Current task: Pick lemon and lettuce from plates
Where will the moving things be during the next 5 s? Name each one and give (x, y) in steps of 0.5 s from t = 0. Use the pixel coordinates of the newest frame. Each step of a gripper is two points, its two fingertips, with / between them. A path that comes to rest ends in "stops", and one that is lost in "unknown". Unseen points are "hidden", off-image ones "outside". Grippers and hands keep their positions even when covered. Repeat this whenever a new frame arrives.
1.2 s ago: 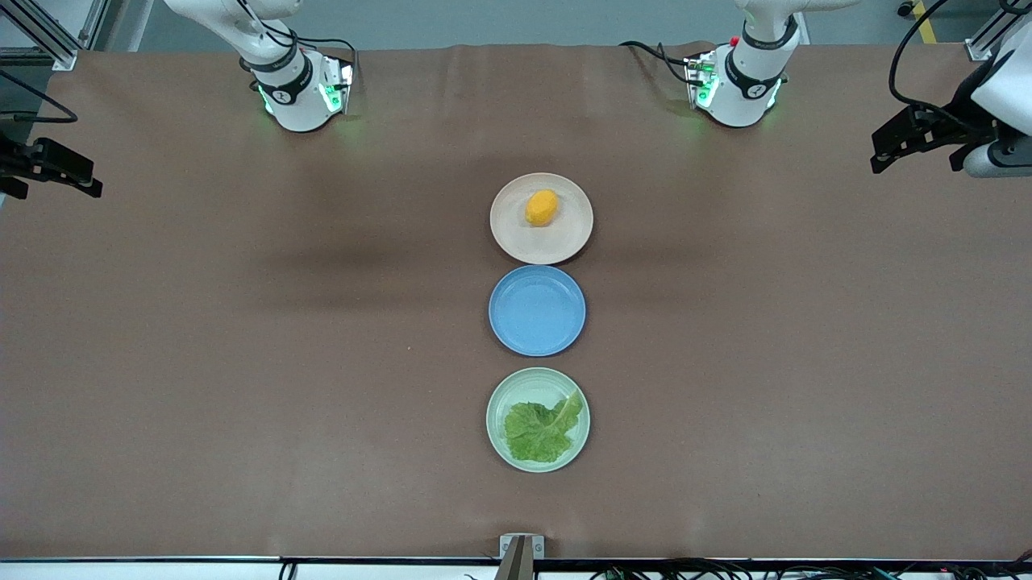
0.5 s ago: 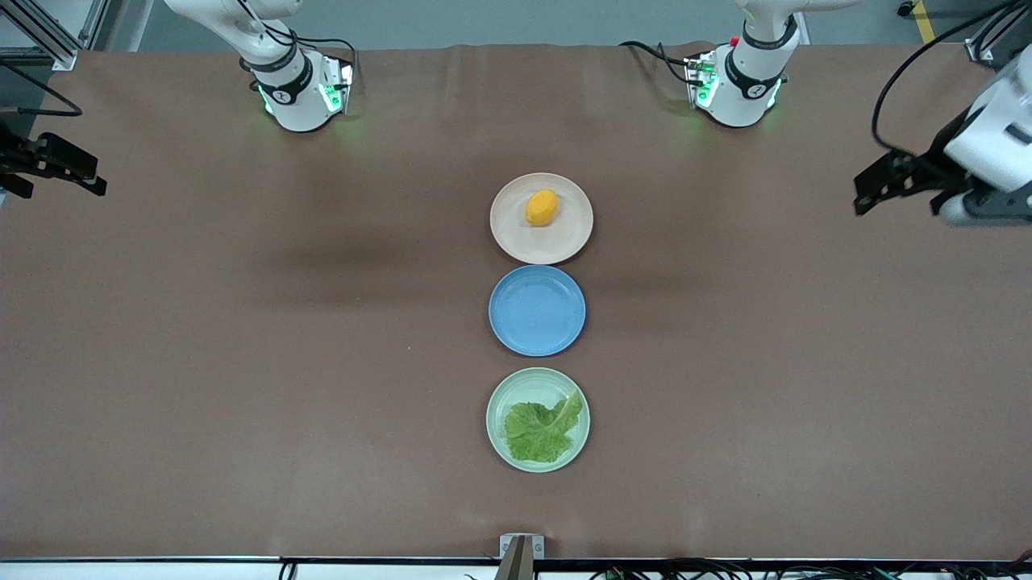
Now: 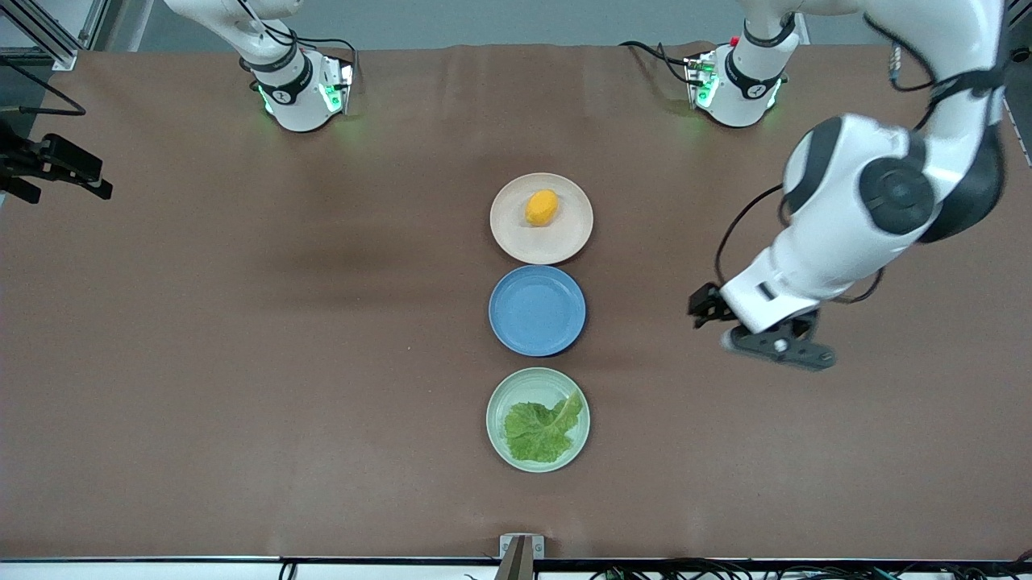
yellow lemon: (542, 208) (542, 208) (542, 208) (542, 208) (542, 208) (542, 208) (542, 208) (542, 208) (542, 208) (491, 235) (434, 265)
green lettuce leaf: (542, 429) (542, 429) (542, 429) (541, 434) (540, 439) (546, 440) (614, 407) (681, 375) (746, 344) (751, 339) (754, 334)
robot's left gripper: (695, 325)/(752, 339) (571, 385)/(618, 405) (544, 405)/(578, 423) (546, 408)/(572, 422) (555, 413)/(564, 418) (565, 425)/(567, 426) (684, 394)/(687, 394) (744, 336)/(746, 336) (762, 320)/(767, 319) (763, 326)/(777, 326) (786, 333)/(837, 330)
robot's right gripper: (42, 198)/(108, 194) (43, 200)/(109, 196) (91, 236)/(151, 233) (249, 216)/(304, 225) (388, 211)/(434, 225) (458, 210)/(500, 224) (498, 205)/(534, 223) (520, 191)/(552, 212) (525, 203)/(553, 221) (522, 215)/(544, 227) (426, 262)/(455, 269)

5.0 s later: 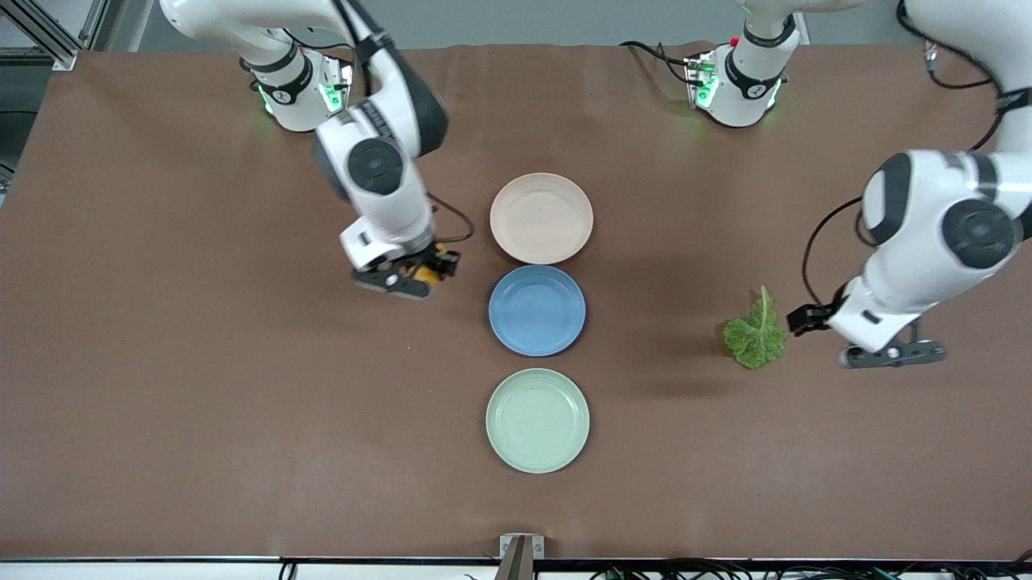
yellow lemon: (429, 267) (354, 295) (292, 317) (290, 317) stops
robot's left gripper: (795, 332)/(848, 328) (895, 285)/(964, 273) (928, 216)/(1008, 210) (912, 187)/(985, 184) (893, 183)/(965, 182) (878, 187)/(949, 187) (881, 181)/(952, 181) (887, 177)/(957, 176) (889, 170)/(959, 169) (883, 177)/(953, 176) (885, 178)/(955, 177)
robot's right gripper: (415, 268)/(444, 275) (295, 322)/(324, 321) (283, 323)/(310, 319) (275, 324)/(302, 318) (261, 326)/(298, 319) (218, 323)/(265, 315) (109, 300)/(164, 297) (69, 298)/(128, 298) (63, 278)/(123, 276) (61, 253)/(122, 253) (66, 241)/(127, 240)

